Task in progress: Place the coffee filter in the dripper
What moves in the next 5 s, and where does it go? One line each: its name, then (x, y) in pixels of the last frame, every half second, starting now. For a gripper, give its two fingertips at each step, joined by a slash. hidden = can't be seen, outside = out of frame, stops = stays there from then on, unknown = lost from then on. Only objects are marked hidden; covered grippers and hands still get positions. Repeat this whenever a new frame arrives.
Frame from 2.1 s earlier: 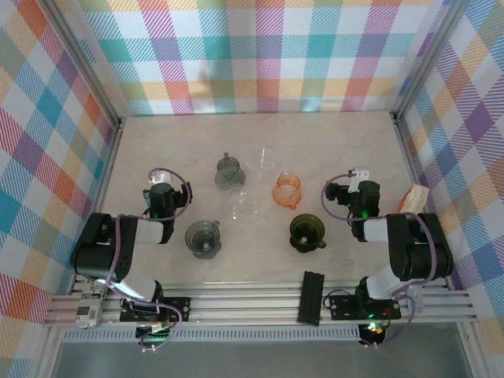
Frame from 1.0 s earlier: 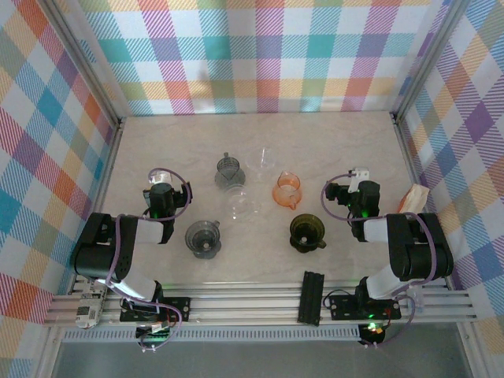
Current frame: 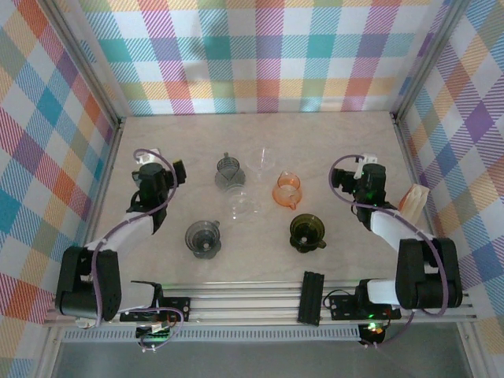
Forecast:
clear glass server: (241, 203) (241, 203) (241, 203) (241, 203) (241, 203) (242, 205) (244, 208) (251, 227) (253, 239) stops
robot's left gripper: (146, 169)/(174, 163) (142, 168)/(163, 150) (156, 177)/(172, 155) (175, 200)/(193, 181) (171, 216)/(189, 197) (171, 220)/(190, 202) (171, 219)/(189, 202) stops
robot's right gripper: (337, 170)/(363, 173) (344, 161)/(367, 176) (314, 179)/(338, 186) (260, 200)/(279, 195) (240, 188)/(252, 184) (242, 193)/(249, 191) (248, 195)/(249, 194) (257, 216)/(258, 216) (257, 229)/(264, 226) (268, 217)/(285, 212) (319, 219)/(337, 221)

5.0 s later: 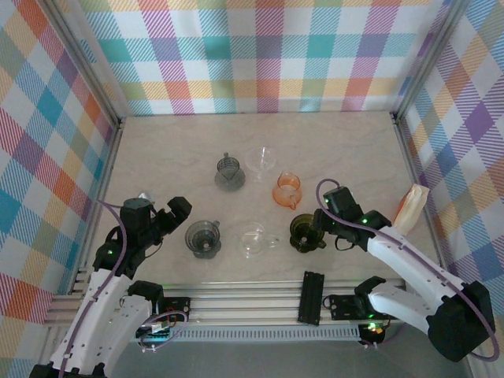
olive green dripper: (307, 233) (307, 233) (304, 229) (285, 213) (257, 223) (251, 226) stops
robot's right gripper: (319, 219)/(337, 222) (315, 225)/(324, 227) (317, 224)/(318, 224) (301, 204)/(303, 204) (264, 212)/(265, 212) (261, 215)/(262, 215) (259, 217)/(264, 216) (268, 207)/(288, 205) (343, 185)/(369, 199) (383, 186)/(408, 204) (399, 185)/(424, 203)

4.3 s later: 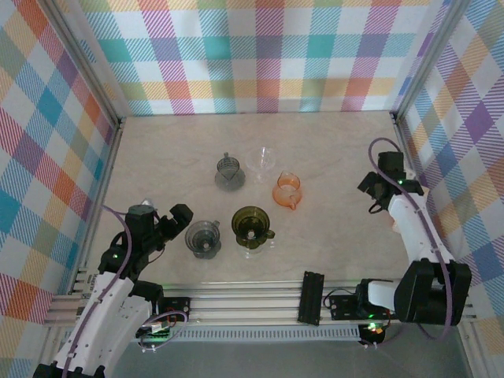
robot's right gripper: (371, 187)/(396, 204) (396, 184)/(422, 202) (398, 185)/(423, 202) (403, 179)/(428, 195) (401, 181)/(428, 196) (401, 186)/(427, 200) (405, 181)/(432, 195) (407, 179)/(434, 194) (401, 189)/(427, 202) (402, 193)/(425, 204) (406, 196)/(421, 203)

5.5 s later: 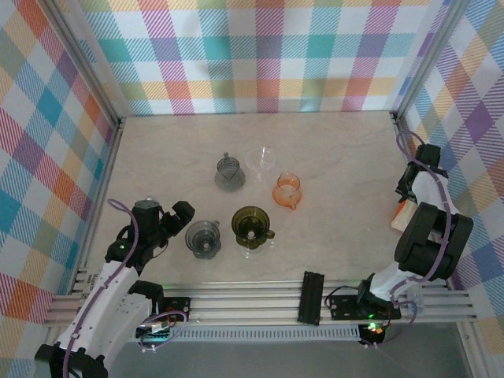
orange and white filter pack: (408, 206) (382, 193) (356, 179) (334, 167) stops
white paper coffee filter: (409, 207) (383, 193) (357, 180) (335, 168) (333, 167) (333, 167) (333, 167) (333, 167) (333, 167) (333, 167) (330, 171)
robot's right gripper: (407, 192)/(421, 199) (371, 161)/(385, 165) (335, 151)/(348, 154) (329, 154)/(342, 157) (324, 154)/(344, 158) (331, 147)/(347, 150) (325, 156)/(335, 158) (328, 153)/(334, 155) (331, 156)/(333, 156) (333, 151)/(334, 151) (339, 152)/(339, 152)

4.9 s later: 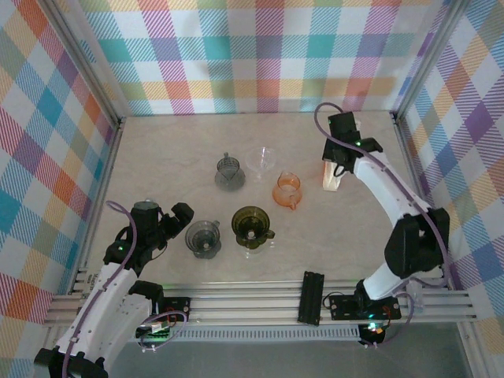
white paper coffee filter: (335, 168) (310, 184) (283, 205) (263, 219) (256, 219) (254, 219) stops
robot's left gripper: (170, 230)/(189, 212) (176, 221)/(193, 204) (192, 221)/(209, 209) (198, 220)/(215, 209) (198, 220)/(216, 208) (199, 220)/(216, 209) (212, 216)/(227, 210) (228, 216)/(241, 216) (226, 220)/(236, 220) stops
robot's right gripper: (339, 151)/(339, 151) (325, 161)/(326, 161) (285, 201)/(285, 201) (258, 209)/(259, 209) (249, 212)/(249, 211) (243, 214)/(250, 211) (255, 212)/(275, 204) (264, 215)/(283, 208) (260, 215)/(273, 210) (260, 215)/(268, 212) (252, 218)/(275, 208)

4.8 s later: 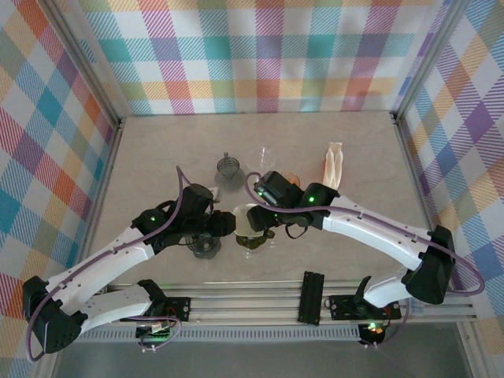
robot's right gripper: (254, 218)/(276, 209) (250, 220)/(272, 210) (251, 223)/(273, 212) (252, 225)/(274, 215) (252, 226)/(274, 216) (252, 225)/(274, 216) (252, 224)/(274, 214) (261, 217)/(285, 209) (262, 218)/(287, 210) (253, 221)/(277, 211) (253, 224)/(276, 214)

